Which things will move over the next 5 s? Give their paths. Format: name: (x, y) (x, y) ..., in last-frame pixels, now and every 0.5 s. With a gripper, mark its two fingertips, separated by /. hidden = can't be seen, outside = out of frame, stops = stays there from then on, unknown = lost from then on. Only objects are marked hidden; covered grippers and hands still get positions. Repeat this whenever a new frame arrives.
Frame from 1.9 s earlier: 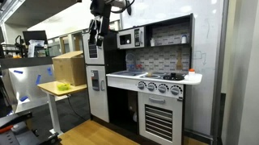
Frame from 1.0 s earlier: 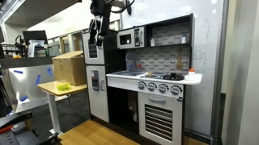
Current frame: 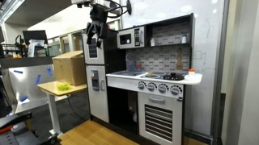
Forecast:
gripper: (98, 47)/(89, 45) (94, 40)/(83, 39) (95, 41)/(85, 40) (97, 48)/(88, 47) (97, 48)/(88, 47) (100, 46)/(91, 46) (99, 43)/(91, 44) (103, 41)/(95, 42) (101, 44)/(96, 45) stops

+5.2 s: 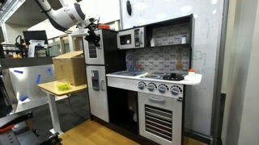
grey toy freezer door: (94, 48) (91, 48) (86, 48) stops
gripper: (99, 46)/(97, 46) (94, 47)/(90, 47) (85, 47)/(77, 47) (82, 47)/(76, 47) (82, 47)/(80, 47) (85, 47)/(83, 47) (99, 48)/(90, 48) (107, 45)/(92, 45) (106, 37)/(92, 37) (100, 34)/(88, 34) (103, 34)/(92, 34)

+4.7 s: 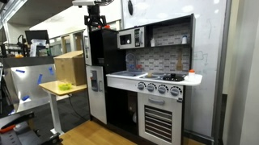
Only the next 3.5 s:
grey toy freezer door: (87, 48) (84, 48) (81, 48) (78, 48) (75, 48) stops
gripper: (101, 33)/(90, 33) (102, 35)/(92, 34) (91, 37)/(79, 33) (85, 36)/(72, 30) (78, 40)/(66, 34) (77, 41)/(65, 35) (89, 43)/(77, 39) (93, 38)/(81, 36)

